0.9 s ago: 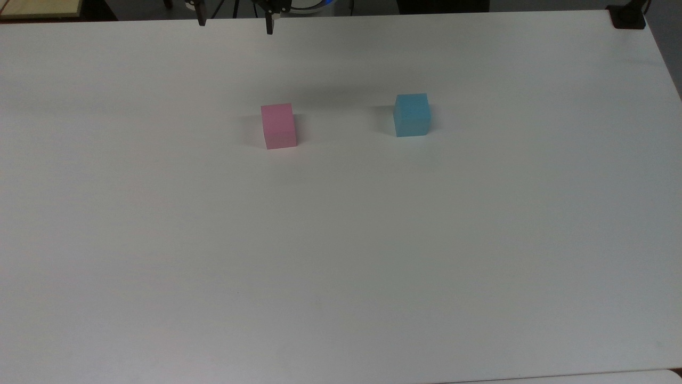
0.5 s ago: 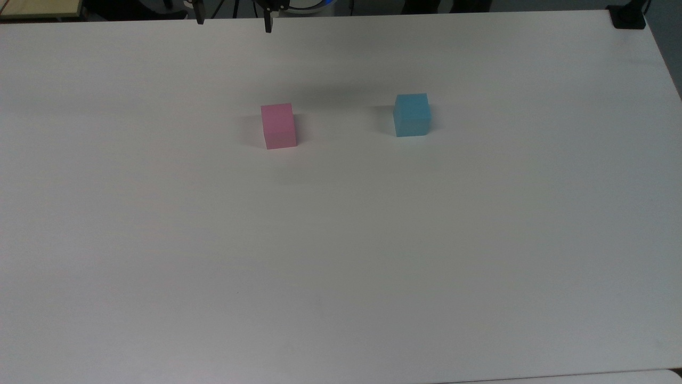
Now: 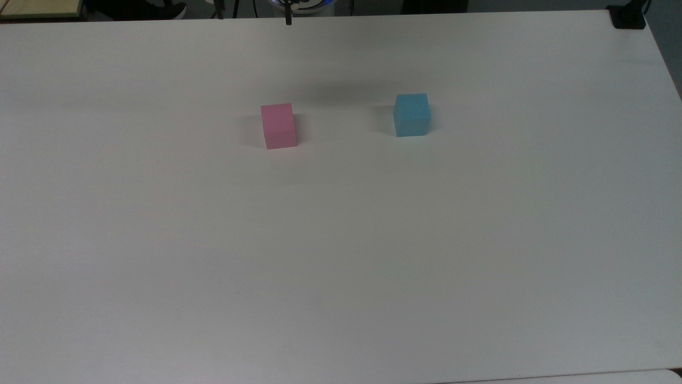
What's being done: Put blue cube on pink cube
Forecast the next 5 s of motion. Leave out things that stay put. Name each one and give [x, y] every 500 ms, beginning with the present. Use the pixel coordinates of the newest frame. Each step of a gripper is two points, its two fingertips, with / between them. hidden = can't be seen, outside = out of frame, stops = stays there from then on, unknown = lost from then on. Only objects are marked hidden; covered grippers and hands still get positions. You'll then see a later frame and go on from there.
blue cube: [411, 114] [411, 114] [411, 114] [411, 114] [411, 114] [411, 114] [411, 114] [411, 114] [411, 114] [413, 113] [408, 99]
gripper: [225, 13]/[286, 19] [220, 8]/[282, 14] [224, 9]/[285, 14] [246, 15]/[307, 18] [306, 30]/[363, 26] [370, 50]/[421, 43] [394, 87]/[440, 82] [395, 106]/[438, 102] [394, 113]/[436, 110] [402, 115]/[428, 114] [397, 101]/[424, 100]

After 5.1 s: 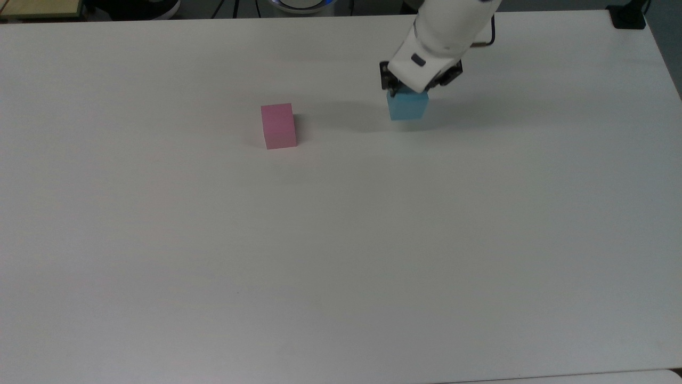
blue cube: [407, 97] [381, 57] [311, 64] [260, 69] [264, 75] [266, 85] [270, 103] [276, 111] [281, 111] stops
gripper: [395, 96]/[422, 95] [367, 53]/[398, 53] [295, 56]/[329, 59] [236, 62]/[270, 64] [250, 69]/[282, 67] [251, 77]/[282, 76] [255, 99]/[285, 99] [260, 106]/[289, 106] [267, 106]/[296, 106] [259, 104]/[306, 103] [254, 105]/[303, 108]

